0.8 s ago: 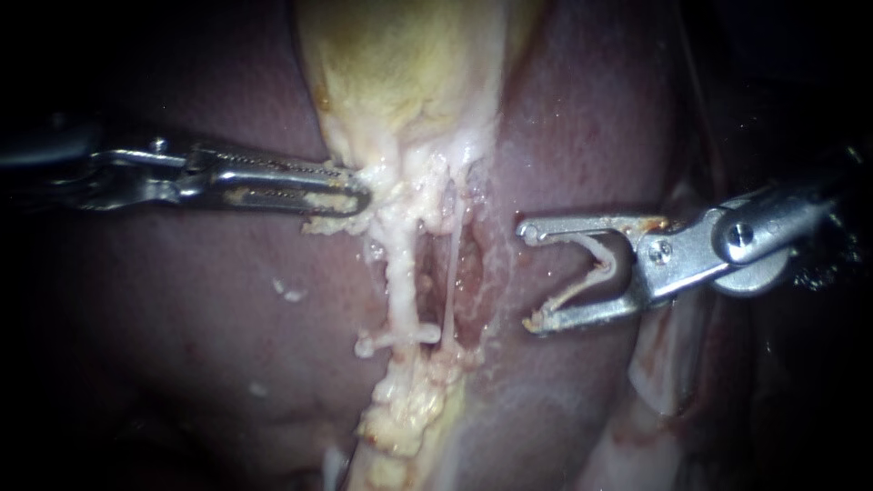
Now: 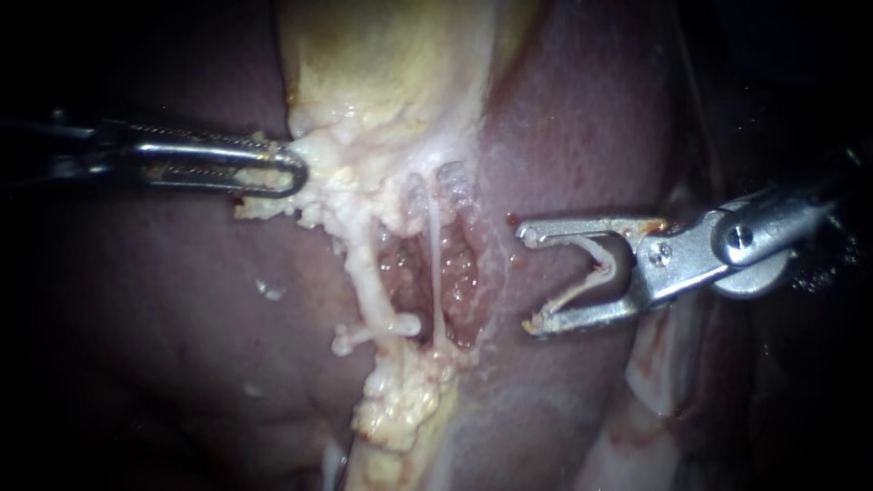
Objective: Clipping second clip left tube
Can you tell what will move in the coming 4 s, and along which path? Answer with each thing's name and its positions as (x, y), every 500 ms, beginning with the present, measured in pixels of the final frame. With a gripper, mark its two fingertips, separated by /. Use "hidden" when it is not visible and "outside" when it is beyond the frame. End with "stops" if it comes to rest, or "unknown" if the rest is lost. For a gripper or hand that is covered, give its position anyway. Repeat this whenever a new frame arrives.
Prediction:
white surgical clip: (577, 273) (528, 292) (474, 313) (430, 324) (408, 318) (391, 313) (369, 333) (367, 349) (363, 373)
closed white surgical clip: (375, 333) (380, 334) (381, 335) (372, 337) (363, 334) (365, 336) (361, 342) (362, 351) (358, 367)
thick white tissue tube: (370, 289) (373, 290) (375, 292) (363, 292) (352, 289) (361, 287) (359, 291) (362, 296) (356, 307)
left gripper: (307, 173)/(301, 181) (314, 181)/(308, 188) (318, 185)/(313, 192) (319, 189)/(314, 196) stops
right gripper: (518, 233)/(527, 326) (472, 255)/(475, 348) (421, 280)/(423, 369) (379, 293)/(381, 380) (357, 288)/(363, 372) (343, 285)/(344, 364) (315, 308)/(320, 382) (313, 325)/(321, 400) (306, 348)/(314, 427)

